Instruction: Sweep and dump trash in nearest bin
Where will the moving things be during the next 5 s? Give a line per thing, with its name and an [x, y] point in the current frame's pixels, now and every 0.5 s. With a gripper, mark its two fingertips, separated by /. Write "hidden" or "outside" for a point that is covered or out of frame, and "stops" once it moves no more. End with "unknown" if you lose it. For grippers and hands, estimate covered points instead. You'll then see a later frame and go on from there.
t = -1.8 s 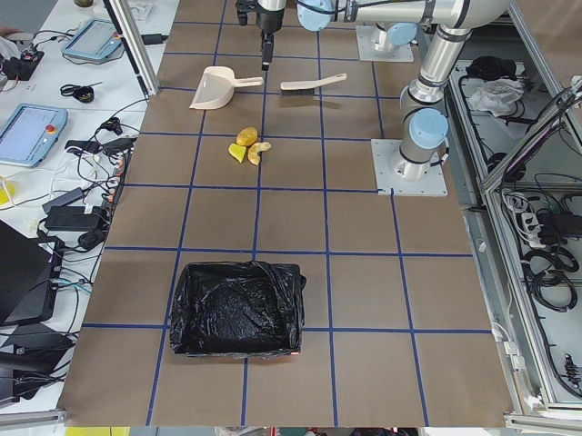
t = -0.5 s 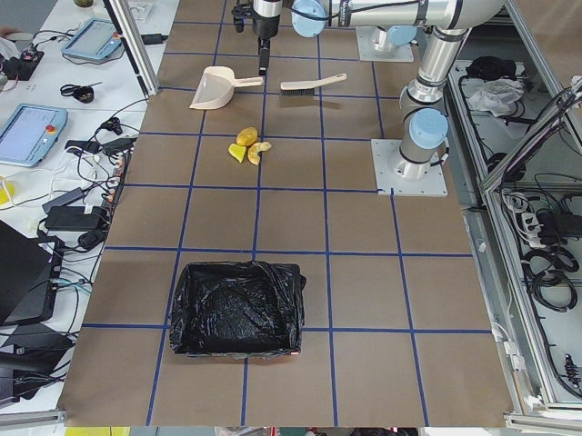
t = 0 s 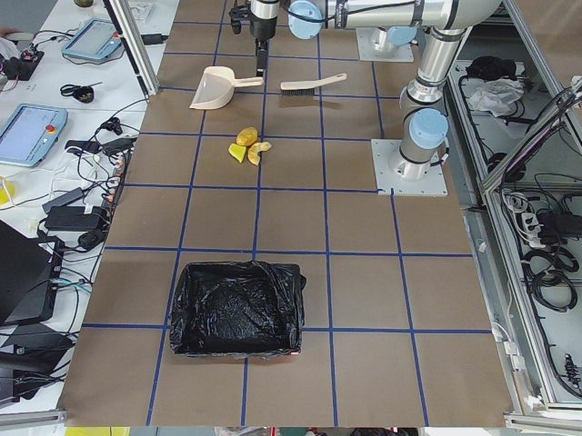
beige dustpan: [216, 88] [216, 88] [216, 88] [216, 88] [216, 88] [216, 88] [216, 87] [215, 87] [206, 90] [197, 94] [192, 102]
beige hand brush: [307, 86] [307, 86] [307, 86] [307, 86] [307, 86] [307, 86] [307, 86] [307, 86] [304, 84] [302, 81] [298, 78]
robot's left gripper: [258, 77]/[257, 60] [248, 80]/[248, 64] [239, 79]/[239, 62] [237, 83]/[238, 65] [236, 85]/[238, 68] [243, 89]/[245, 74] [249, 91]/[251, 78] [248, 86]/[250, 80] [242, 87]/[243, 81] [229, 101]/[233, 95] [222, 110]/[226, 105]
robot's right gripper: outside outside outside [298, 11]/outside [317, 48]/[314, 34] [329, 72]/[325, 58] [335, 84]/[332, 71] [337, 86]/[334, 73] [336, 85]/[334, 77] [334, 82]/[333, 79] [323, 77]/[323, 73]

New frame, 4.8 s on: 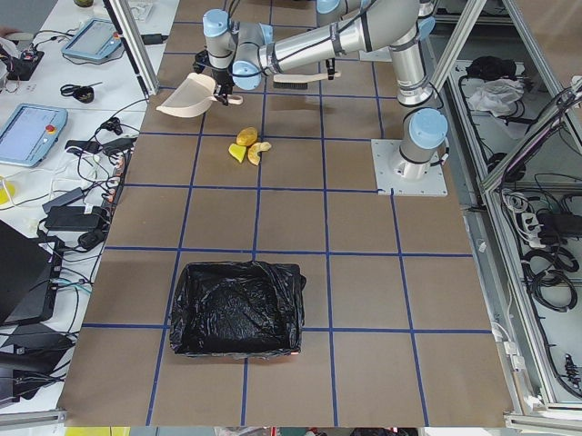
beige dustpan: [192, 96] [193, 110] [194, 124] [205, 138] [225, 153] [245, 168] [250, 175] stops
beige hand brush: [300, 80] [296, 75] [291, 70] [288, 76] [286, 91] [284, 107] [281, 118] [279, 129] [272, 140] [269, 147] [271, 150]
robot's left gripper: [225, 106]/[228, 101] [218, 123]/[223, 117] [219, 144]/[226, 140] [226, 161]/[236, 158] [231, 179]/[241, 178] [236, 198]/[246, 197] [236, 206]/[245, 206] stops
robot's right gripper: [327, 79]/[327, 75] [319, 75]/[321, 71] [313, 76]/[316, 72] [309, 81]/[313, 77] [302, 100]/[305, 95] [302, 117]/[305, 113] [302, 127]/[306, 123] [298, 134]/[301, 129] [293, 141]/[296, 136] [287, 149]/[288, 145] [295, 159]/[295, 155]

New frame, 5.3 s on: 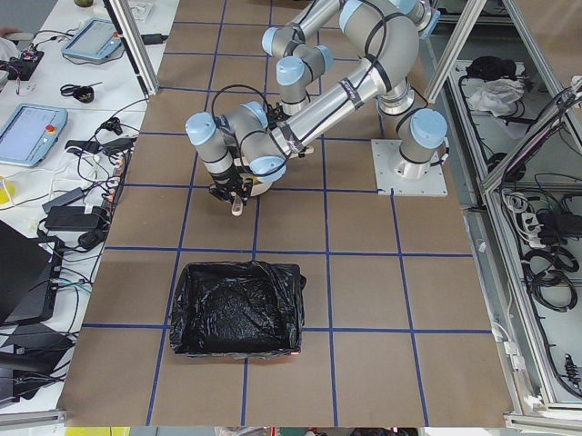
beige dustpan: [250, 177] [248, 174] [250, 185] [253, 203] [255, 224] [249, 259] [242, 294] [230, 309] [221, 316] [212, 322] [202, 310]
beige hand brush: [276, 151] [275, 131] [281, 114] [291, 98] [300, 84] stops
oval golden bread roll: hidden hidden hidden hidden hidden hidden [218, 281] hidden hidden hidden [263, 309]
curved croissant: [256, 175] [254, 172] [256, 183] [262, 202] [267, 224] [267, 260] [267, 297] [259, 308] [250, 310] [241, 310] [237, 306]
robot's left gripper: [236, 206]/[245, 204] [235, 202]/[244, 201] [233, 211]/[243, 211] [239, 233]/[250, 233] [241, 261]/[253, 261] [240, 303]/[253, 304] [235, 346]/[250, 345] [223, 367]/[239, 366] [211, 377]/[228, 376] [200, 357]/[217, 356] [202, 331]/[220, 331]
robot's right gripper: [301, 158]/[299, 154] [298, 127]/[298, 122] [296, 97]/[296, 92] [316, 88]/[316, 83] [330, 87]/[331, 83] [328, 86]/[329, 82] [327, 86]/[328, 82] [325, 88]/[326, 84] [324, 90]/[325, 82] [316, 85]/[318, 73] [292, 56]/[293, 41]

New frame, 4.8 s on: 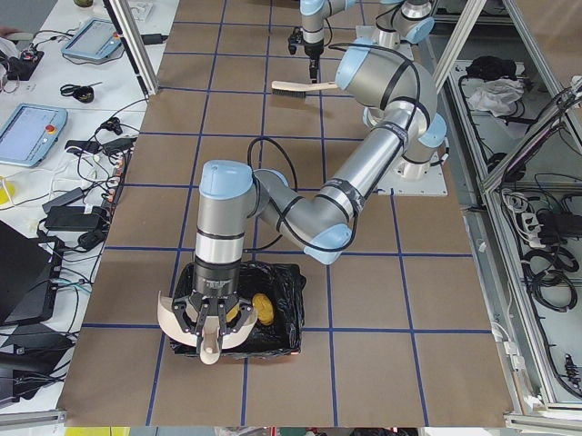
beige dustpan: [207, 325] [195, 287] [183, 249] [178, 199] [175, 147] [183, 109] [194, 86] [204, 75] [211, 75] [214, 82] [217, 83]
curved croissant: [236, 310] [238, 300] [241, 291] stops
robot's left gripper: [201, 335]/[218, 335] [200, 327]/[218, 328] [191, 286]/[207, 286] [206, 225]/[219, 222] [214, 169]/[223, 163] [222, 117]/[227, 111] [237, 86]/[240, 79] [247, 70]/[249, 63] [243, 74]/[244, 67] [247, 78]/[248, 72] [250, 78]/[250, 72]
robot's right gripper: [300, 71]/[302, 58] [280, 31]/[282, 16] outside outside outside stops

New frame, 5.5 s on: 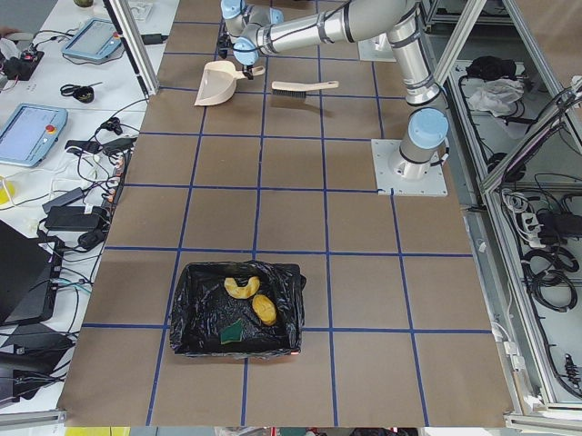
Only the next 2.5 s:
robot's left gripper: [251, 79]/[252, 73] [251, 81]/[251, 73] [248, 77]/[249, 60] [241, 82]/[241, 66] [246, 90]/[244, 73] [266, 77]/[263, 60]

